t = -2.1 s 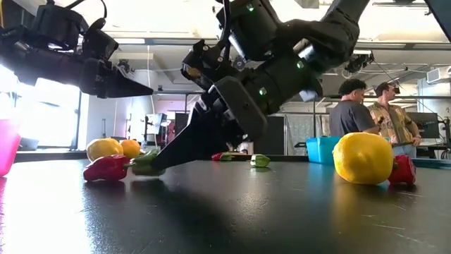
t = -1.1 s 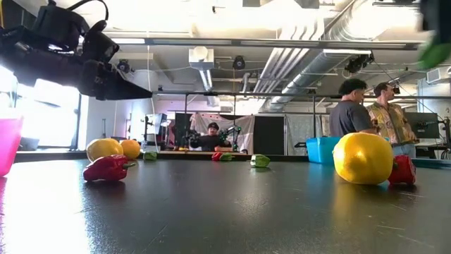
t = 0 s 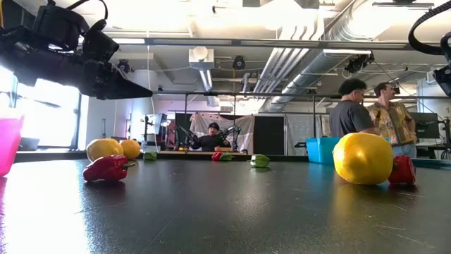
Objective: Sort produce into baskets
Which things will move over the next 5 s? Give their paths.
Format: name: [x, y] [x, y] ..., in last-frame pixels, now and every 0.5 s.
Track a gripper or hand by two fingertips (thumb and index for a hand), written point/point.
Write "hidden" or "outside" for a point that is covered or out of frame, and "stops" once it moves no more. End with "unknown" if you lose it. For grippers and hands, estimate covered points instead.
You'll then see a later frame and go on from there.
yellow lemon: [105, 151] [105, 151] [105, 151] [105, 151] [105, 151] [105, 151] [105, 151] [105, 151] [106, 151] [105, 151] [114, 140]
left gripper: [152, 95]/[151, 92] [152, 95]/[151, 92] [152, 95]/[151, 93] [151, 99]/[149, 97] [153, 99]/[150, 97] [153, 85]/[137, 88] [121, 91]/[115, 87] [96, 121]/[111, 119] [95, 139]/[115, 135] [97, 151]/[117, 145] [103, 148]/[121, 138]

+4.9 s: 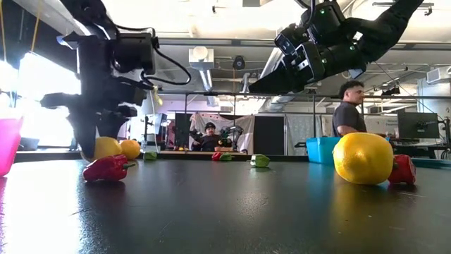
yellow lemon: [101, 150] [162, 101] [168, 74] [165, 67] [168, 57] [171, 58] [188, 72] [228, 90] [273, 109] [319, 127] [327, 139]
left gripper: [89, 159]/[110, 150] [159, 104]/[168, 92] [163, 67]/[168, 75] [160, 56]/[167, 71] [162, 45]/[169, 60] [165, 46]/[171, 61] [176, 64]/[174, 88] [182, 73]/[172, 96] [186, 79]/[168, 98] [190, 85]/[164, 100] [192, 87]/[163, 100]
right gripper: [248, 89]/[249, 86] [249, 95]/[251, 92] [220, 47]/[218, 55] [184, 50]/[188, 56] [175, 50]/[180, 55] [176, 53]/[181, 56] [191, 68]/[196, 70] [229, 87]/[237, 87] [271, 106]/[283, 104] [314, 125]/[328, 121] [321, 137]/[337, 135]

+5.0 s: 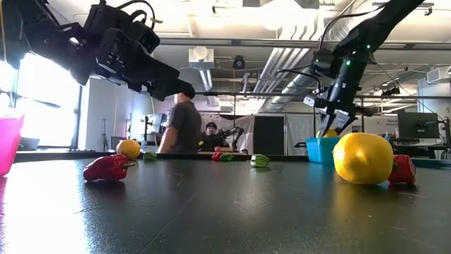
green pepper: [226, 157] [226, 157] [226, 157] [226, 157] [226, 157] [226, 157] [226, 157] [226, 156] [230, 132] [242, 107] [310, 81]
left gripper: [192, 87]/[163, 100] [192, 89]/[163, 99] [191, 88]/[162, 100] [177, 97]/[148, 110] [174, 98]/[145, 111] [174, 98]/[145, 112] stops
right gripper: [321, 137]/[337, 135] [317, 138]/[338, 138] [317, 121]/[326, 121] [273, 119]/[276, 118] [243, 126]/[246, 125] [231, 136]/[235, 134] [227, 152]/[231, 150] [229, 156]/[231, 154] [234, 133]/[236, 131] [246, 108]/[248, 106] [315, 80]/[318, 79]
human hand: outside outside outside outside outside outside [400, 100]/[403, 138] [433, 107]/[431, 132] outside outside outside

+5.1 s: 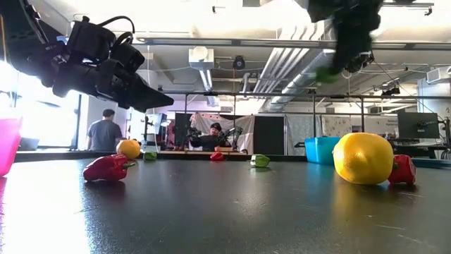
red pepper: hidden hidden hidden hidden hidden hidden hidden hidden [334, 145] [290, 128] [235, 107]
left gripper: [173, 102]/[144, 112] [174, 102]/[144, 111] [175, 103]/[144, 111] [175, 103]/[144, 111] [175, 103]/[144, 111] [175, 103]/[144, 111] [175, 103]/[144, 111] [175, 104]/[144, 110] [174, 103]/[144, 110] [181, 91]/[164, 93] [189, 77]/[190, 73]
right gripper: [331, 74]/[335, 73] outside outside outside outside [373, 152]/[381, 150] [362, 157]/[369, 154] [362, 166]/[367, 163] [343, 149]/[347, 146] [292, 129]/[295, 126] [233, 109]/[236, 106]

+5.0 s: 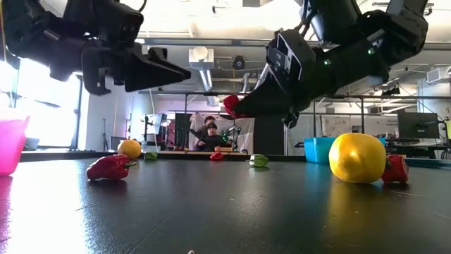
red pepper: [235, 107] [224, 92] [224, 91] [201, 80] [140, 48] [100, 27] hidden hidden hidden hidden hidden
left gripper: [189, 77]/[190, 73] [206, 94]/[212, 85] [213, 93]/[218, 85] [192, 79]/[197, 75] [135, 44]/[142, 43] [97, 21]/[106, 21] outside outside outside [26, 103]/[43, 96] [93, 123]/[102, 119]
right gripper: [233, 109]/[236, 106] [224, 95]/[227, 91] [223, 94]/[227, 90] [226, 92]/[230, 91] [230, 81]/[233, 86] [232, 74]/[235, 84] [233, 78]/[236, 88] [234, 84]/[238, 94] [235, 87]/[238, 96] [236, 95]/[240, 100] [237, 99]/[240, 103]

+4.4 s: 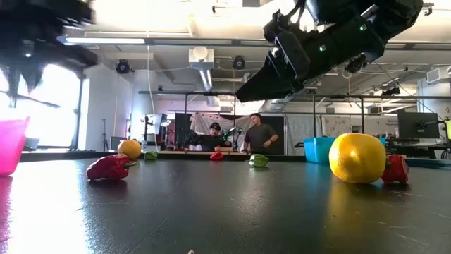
green pepper: [150, 156] [150, 156] [150, 156] [150, 156] [150, 156] [154, 150] [172, 118] [191, 86] [203, 60] [211, 37] [211, 38]
left gripper: [13, 99]/[32, 92] [79, 119]/[90, 114] [146, 139]/[149, 137] [145, 146]/[153, 143] [146, 152]/[154, 148] [151, 147]/[156, 145] [171, 115]/[173, 115] [191, 83]/[190, 84] [204, 56]/[202, 58] [213, 33]/[210, 35] [211, 35]/[207, 36]
right gripper: [235, 94]/[240, 99] [236, 98]/[240, 103] [237, 103]/[241, 106] [238, 104]/[242, 107] [238, 105]/[242, 108] [237, 103]/[241, 106] [230, 89]/[234, 92] [223, 75]/[227, 79] [214, 60]/[220, 66] [205, 44]/[214, 53] [204, 47]/[210, 51]

